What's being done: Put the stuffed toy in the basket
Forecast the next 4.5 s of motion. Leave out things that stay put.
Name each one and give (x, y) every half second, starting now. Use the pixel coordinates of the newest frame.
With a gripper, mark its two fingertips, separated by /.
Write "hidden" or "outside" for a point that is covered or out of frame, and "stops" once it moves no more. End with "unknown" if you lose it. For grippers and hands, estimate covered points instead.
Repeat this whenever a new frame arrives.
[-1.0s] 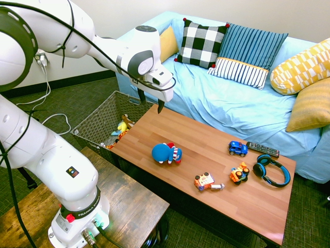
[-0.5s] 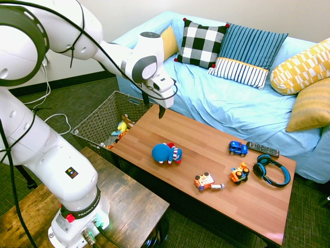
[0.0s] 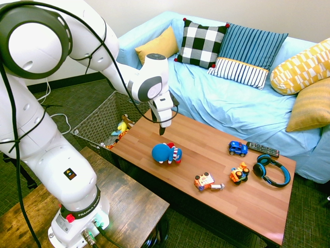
blue Captain America plush toy: (167, 153) (167, 153) (167, 154) (166, 155) (164, 149) (154, 131) (127, 110) (110, 117) stops
gripper: (162, 134)/(157, 122) (165, 147)/(163, 135) (168, 157)/(167, 145) (169, 163)/(167, 151) (168, 158)/(166, 150) (158, 135)/(155, 132) (129, 111)/(125, 109) (112, 117)/(108, 116) (111, 118)/(107, 117) (117, 118)/(110, 116)

